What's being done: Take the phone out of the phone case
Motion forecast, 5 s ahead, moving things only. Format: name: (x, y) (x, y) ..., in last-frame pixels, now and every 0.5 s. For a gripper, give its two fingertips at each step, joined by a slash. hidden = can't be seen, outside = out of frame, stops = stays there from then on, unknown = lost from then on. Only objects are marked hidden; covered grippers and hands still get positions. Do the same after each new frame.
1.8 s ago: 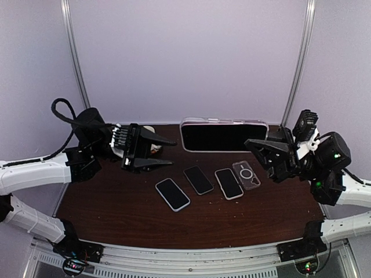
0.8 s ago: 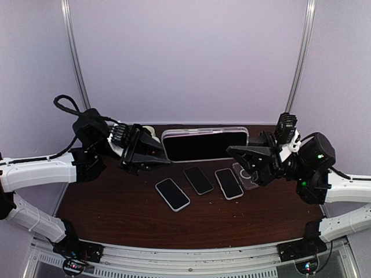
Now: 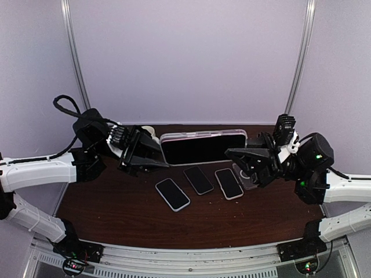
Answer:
pink phone: (204, 148) (203, 149) (191, 149) (186, 149) (187, 157) (193, 167) (194, 168) (193, 169) (191, 172) (189, 175) (189, 177)
clear phone case: (204, 147) (203, 148) (191, 147) (186, 148) (187, 156) (193, 166) (194, 167) (193, 168) (191, 171) (189, 174) (189, 176)
robot's left gripper: (174, 154)/(171, 164) (174, 158)/(172, 164) (165, 165)/(162, 170) (163, 171)/(162, 173) (171, 170)/(164, 184) (170, 169)/(161, 188) (170, 170)/(161, 187) (169, 172)/(162, 185) (165, 181)/(160, 188) (164, 184)/(160, 191) (165, 186)/(162, 192)
robot's right gripper: (227, 149)/(226, 147) (226, 151)/(226, 148) (215, 147)/(214, 145) (211, 145)/(210, 143) (210, 152)/(209, 151) (215, 162)/(214, 160) (215, 162)/(214, 161) (215, 164)/(215, 163) (212, 168)/(211, 167) (210, 171)/(209, 169) (210, 172)/(209, 171)

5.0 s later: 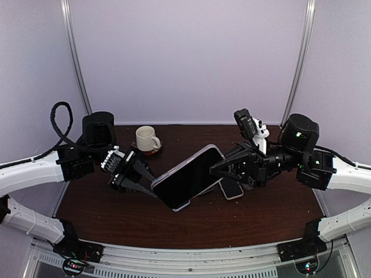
pink phone: (189, 177) (189, 177) (185, 182) (194, 164) (213, 150) (217, 150) (211, 154) (205, 157) (199, 158) (196, 158) (190, 164)
clear phone case: (189, 176) (189, 176) (188, 175) (194, 161) (213, 148) (216, 147) (210, 151) (205, 154) (198, 154) (195, 154) (192, 161)
robot's left gripper: (165, 186)/(162, 192) (165, 186)/(162, 192) (171, 172)/(170, 176) (172, 161)/(170, 168) (166, 141)/(166, 151) (169, 152)/(167, 162) (175, 157)/(173, 168) (175, 157)/(173, 168) (176, 156)/(174, 165) (177, 156)/(176, 159) (172, 160)/(172, 163)
robot's right gripper: (210, 172)/(209, 171) (209, 173)/(208, 172) (204, 177)/(203, 175) (210, 161)/(210, 160) (229, 150)/(229, 148) (236, 150)/(237, 148) (229, 155)/(229, 153) (225, 158)/(225, 156) (216, 159)/(216, 157) (211, 171)/(213, 153) (226, 170)/(235, 148)

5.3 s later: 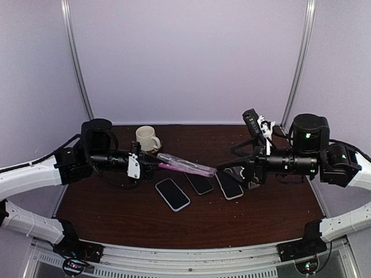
pink phone: (185, 169) (181, 189) (178, 203) (178, 204) (178, 204) (178, 204) (177, 203) (177, 206) (177, 208) (177, 209) (178, 212)
clear phone case: (187, 166) (182, 186) (179, 201) (178, 202) (179, 202) (189, 195) (237, 183) (273, 183) (276, 189) stops
robot's left gripper: (167, 162)/(167, 165) (163, 182)/(162, 184) (163, 190)/(162, 191) (162, 191)/(162, 193) (163, 192)/(162, 193) (162, 190)/(161, 191) (162, 190)/(161, 192) (162, 193)/(161, 194) (163, 195)/(162, 197) stops
robot's right gripper: (217, 169)/(229, 151) (190, 199)/(203, 182) (174, 208)/(188, 193) (171, 211)/(184, 197) (172, 211)/(183, 199) (175, 204)/(187, 195) (228, 179)/(243, 176) (270, 182)/(287, 182) (266, 189)/(284, 189) (260, 177)/(281, 176) (210, 190)/(227, 179)

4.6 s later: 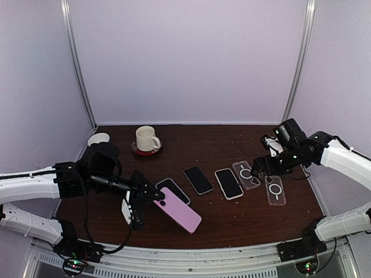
pink phone: (177, 210) (178, 212) (178, 214) (178, 214) (189, 217) (230, 216) (257, 213) (261, 213) stops
robot's left gripper: (163, 197)/(162, 198) (164, 199)/(163, 200) (164, 200)/(163, 201) (164, 200)/(163, 201) (167, 194)/(162, 202) (171, 172)/(163, 197) (162, 134)/(167, 165) (150, 121)/(164, 145) (147, 119)/(162, 142) (143, 116)/(160, 138) (143, 116)/(159, 137)
robot's right gripper: (251, 174)/(272, 171) (189, 203)/(206, 189) (167, 219)/(186, 203) (171, 223)/(184, 211) (180, 225)/(193, 214) (223, 223)/(238, 214) (255, 215)/(271, 213) (252, 214)/(268, 213) (248, 211)/(269, 208) (231, 180)/(253, 175) (218, 178)/(238, 172)

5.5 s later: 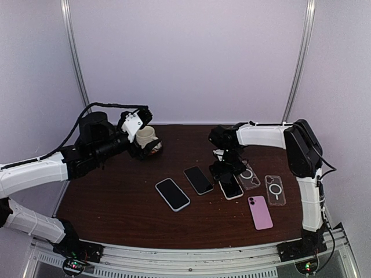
phone in pale pink case: (229, 184) (229, 184) (230, 181) (223, 168) (214, 169) (216, 169) (217, 171) (214, 169) (211, 167) (201, 154) (191, 156)
robot's left gripper: (143, 117)/(159, 139) (144, 118)/(160, 139) (147, 109)/(164, 130) (168, 137)/(181, 148) (185, 167)/(196, 173) (201, 180)/(209, 182) (203, 185)/(210, 186) (208, 188)/(209, 189) (195, 181)/(196, 183) (178, 151)/(178, 154) (169, 152)/(169, 155)
robot's right gripper: (217, 182)/(236, 175) (219, 181)/(234, 176) (221, 177)/(237, 174) (212, 158)/(228, 161) (208, 156)/(224, 164) (209, 157)/(226, 164) (209, 159)/(227, 165) (211, 158)/(228, 164) (225, 149)/(248, 153) (240, 166)/(256, 153) (228, 180)/(236, 150)

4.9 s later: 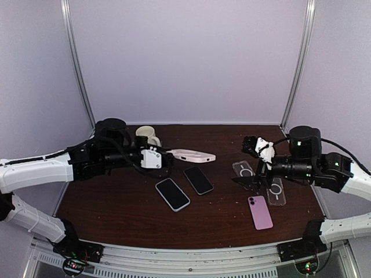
phone in pale pink case: (191, 155) (193, 163) (192, 166) (194, 167) (201, 156) (208, 145) (197, 143) (192, 145) (189, 146) (187, 148) (187, 150)
robot's left gripper: (169, 150)/(169, 153) (173, 158)/(173, 160) (174, 161)/(174, 164) (174, 163)/(174, 166) (174, 158)/(172, 173) (166, 140)/(166, 156) (171, 148)/(167, 163) (172, 157)/(170, 164) (170, 161)/(169, 166) (169, 167)/(167, 172) (168, 172)/(166, 176)
robot's right gripper: (232, 180)/(242, 151) (214, 180)/(216, 154) (204, 176)/(205, 162) (202, 172)/(203, 166) (203, 171)/(203, 168) (222, 149)/(223, 146) (216, 146)/(217, 142) (212, 146)/(212, 143) (210, 148)/(210, 144) (209, 148)/(209, 146) (205, 151)/(205, 149)

